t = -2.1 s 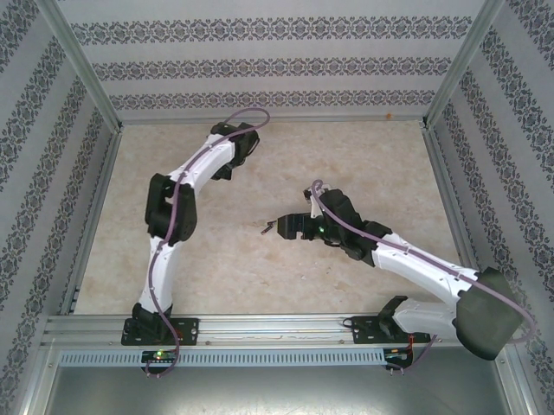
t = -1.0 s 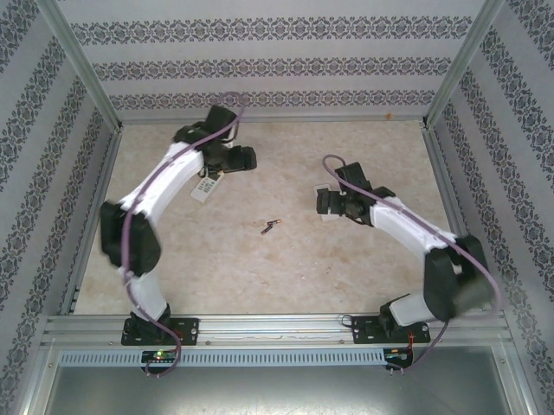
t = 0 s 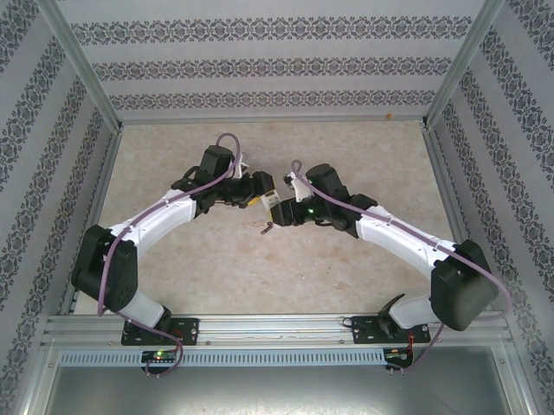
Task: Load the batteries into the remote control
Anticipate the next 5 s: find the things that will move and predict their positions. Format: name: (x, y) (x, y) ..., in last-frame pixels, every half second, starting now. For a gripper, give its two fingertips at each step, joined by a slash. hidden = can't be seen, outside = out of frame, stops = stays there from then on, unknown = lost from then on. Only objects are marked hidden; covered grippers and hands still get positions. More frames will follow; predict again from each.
white remote control: (275, 206) (262, 210) (254, 207) (259, 176) (258, 161) (256, 166) (255, 172) (251, 173) (247, 173) (242, 174) (240, 176)
white battery cover: hidden (274, 222) hidden (273, 191) (269, 179) (268, 185) (266, 191) (277, 200) (296, 214) (315, 229) (323, 234)
robot's left gripper: (263, 195)/(275, 187) (254, 193)/(257, 190) (244, 199)/(246, 195) (234, 174)/(249, 157) (248, 152)/(250, 144) (253, 150)/(253, 148) (256, 160)/(257, 159) (253, 158)/(254, 157) (247, 149)/(248, 148) (240, 156)/(241, 156) (240, 165)/(242, 164)
robot's right gripper: (272, 213)/(281, 210) (264, 232)/(283, 210) (261, 222)/(265, 213) (268, 197)/(270, 195) (264, 175)/(265, 175) (252, 173)/(255, 175) (261, 185)/(263, 186) (261, 185)/(263, 186) (273, 198)/(274, 198) (315, 216)/(318, 217) (331, 207)/(348, 215)

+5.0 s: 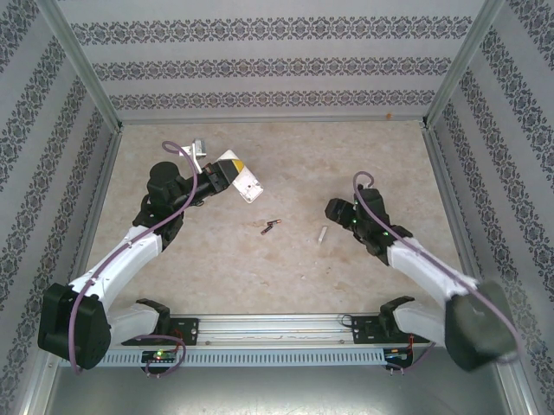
white remote control: (240, 176) (246, 176) (246, 176) (251, 206) (257, 236) (262, 266) stops
robot's left gripper: (240, 165)/(242, 164) (249, 169)/(251, 169) (246, 170)/(252, 168) (194, 186)/(222, 186) (202, 209)/(228, 207) (202, 209)/(228, 207) (202, 208)/(228, 206) (202, 208)/(229, 206) (205, 210)/(230, 208) (209, 217)/(234, 216) (210, 218)/(234, 217)
robot's right gripper: (331, 206)/(348, 214) (247, 192)/(271, 165) (244, 195)/(255, 181) (262, 265)/(264, 249) (266, 278)/(268, 255) (259, 229)/(275, 216) (265, 224)/(283, 230) (266, 229)/(275, 232) (275, 236)/(277, 236) (277, 266)/(279, 267) (277, 271)/(281, 271)

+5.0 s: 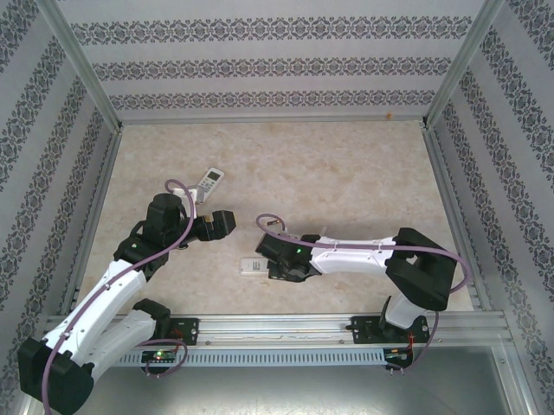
robot's left gripper: (210, 218)/(234, 217) (214, 238)/(235, 235) (226, 276)/(242, 273) (231, 276)/(241, 274) (232, 275)/(241, 273) (232, 275)/(242, 273) stops

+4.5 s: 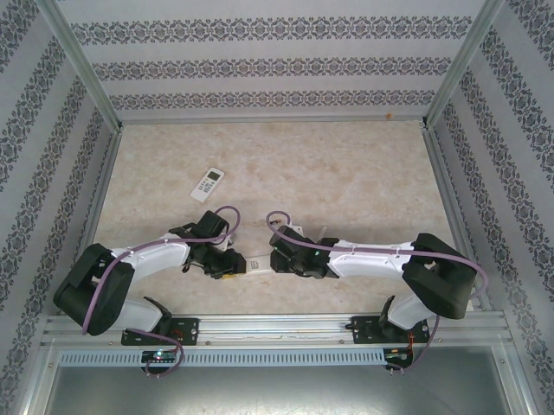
robot's left gripper: (236, 274)/(245, 272) (236, 274)/(245, 272) (236, 273)/(245, 271) (234, 266)/(245, 264) (233, 257)/(246, 255) (231, 255)/(246, 253) stops
robot's right gripper: (275, 260)/(281, 260) (276, 262)/(279, 262) (275, 261)/(278, 261) (273, 209)/(291, 206) (267, 225)/(278, 215) (266, 227)/(273, 218) (264, 220)/(279, 211) (269, 220)/(281, 235) (271, 210)/(276, 227) (271, 208)/(275, 224) (268, 210)/(272, 228)

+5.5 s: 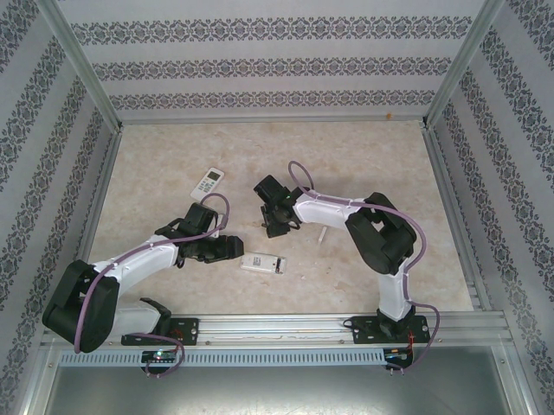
small black battery: (268, 224) (273, 238) (277, 252) (279, 262) (280, 266) stops
robot's left gripper: (227, 254)/(242, 251) (224, 253)/(245, 249) (226, 250)/(250, 246) (229, 252)/(252, 248) (230, 253)/(252, 249) (229, 253)/(252, 249) (236, 259)/(251, 256) (240, 260)/(252, 258) stops
robot's right gripper: (268, 217)/(271, 230) (276, 224)/(276, 225) (285, 236)/(286, 237) (281, 257)/(283, 257) (282, 262)/(286, 263) (280, 261)/(290, 264) (284, 258)/(290, 261) (287, 264)/(290, 265) (284, 261)/(289, 262) (283, 261)/(286, 263) (282, 262)/(284, 263)

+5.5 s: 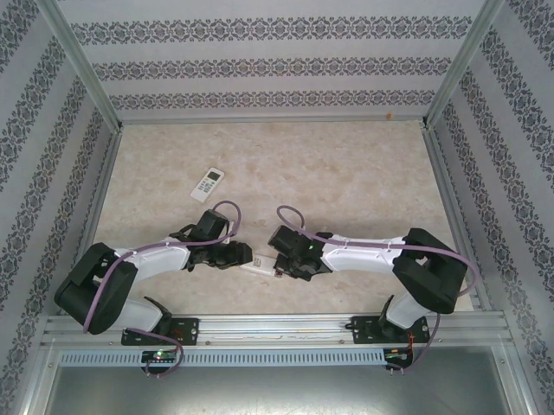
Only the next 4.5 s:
white battery cover: (323, 234) hidden hidden hidden hidden hidden hidden hidden (323, 234) (304, 220)
robot's left gripper: (242, 262)/(252, 259) (242, 262)/(252, 259) (242, 262)/(252, 259) (242, 262)/(252, 259) (242, 262)/(252, 259) (242, 262)/(252, 259) (241, 261)/(254, 258) (234, 252)/(255, 250) (238, 245)/(258, 246) (267, 220)/(278, 248)
robot's right gripper: (285, 268)/(286, 269) (279, 264)/(284, 266) (281, 265)/(286, 266) (282, 267)/(283, 267) (281, 271)/(283, 272) (278, 264)/(282, 265) (281, 238)/(298, 237) (320, 234)/(337, 235) (320, 233)/(324, 233) (303, 217)/(304, 217)

